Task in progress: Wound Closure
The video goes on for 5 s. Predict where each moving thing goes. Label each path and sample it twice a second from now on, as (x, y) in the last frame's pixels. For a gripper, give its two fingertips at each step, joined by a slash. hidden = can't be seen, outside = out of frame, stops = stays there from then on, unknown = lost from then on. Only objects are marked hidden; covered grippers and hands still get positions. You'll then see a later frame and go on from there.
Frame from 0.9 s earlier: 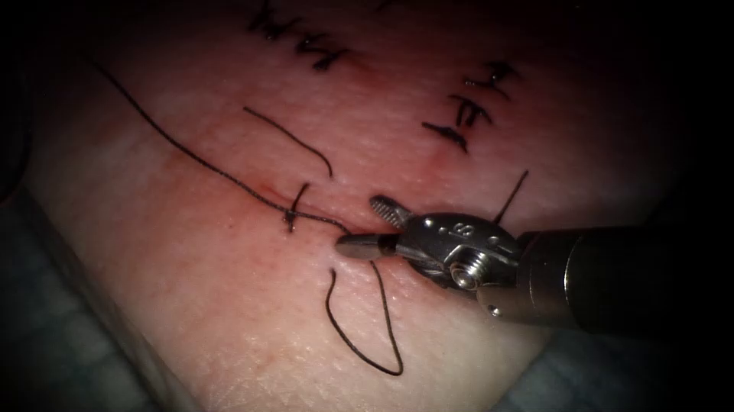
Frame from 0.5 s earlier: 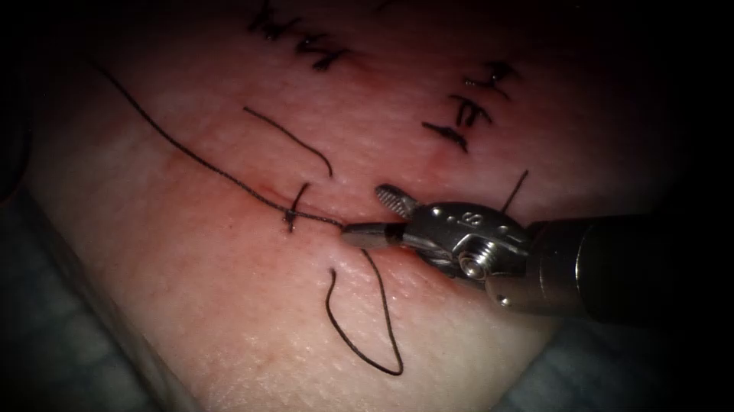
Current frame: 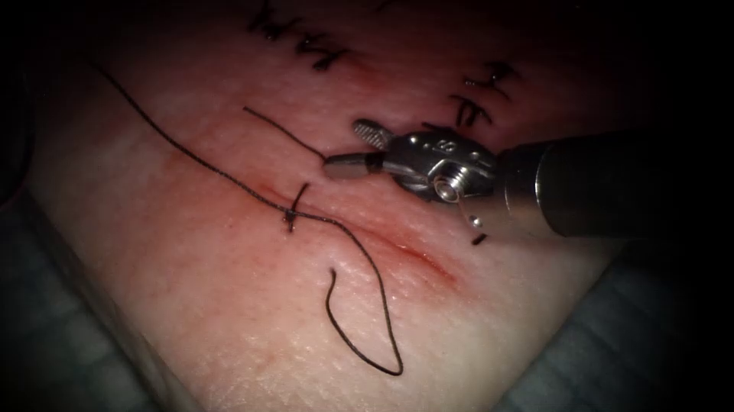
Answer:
curved suture needle: (31, 145) (33, 146) (34, 148) (34, 148) (37, 149) (40, 151) (46, 156) (72, 164) (111, 172) (149, 180) (187, 128)
left gripper: outside outside outside outside outside outside outside outside outside (103, 235)/(102, 265) (166, 160)/(166, 184)
right gripper: (356, 124)/(325, 167) (313, 112)/(287, 157) (270, 101)/(249, 147) (272, 104)/(270, 113) (345, 106)/(339, 117) (348, 89)/(342, 99) (371, 77)/(348, 100) (395, 85)/(365, 123) (410, 105)/(387, 151) (425, 125)/(409, 179) (425, 126)/(408, 183)

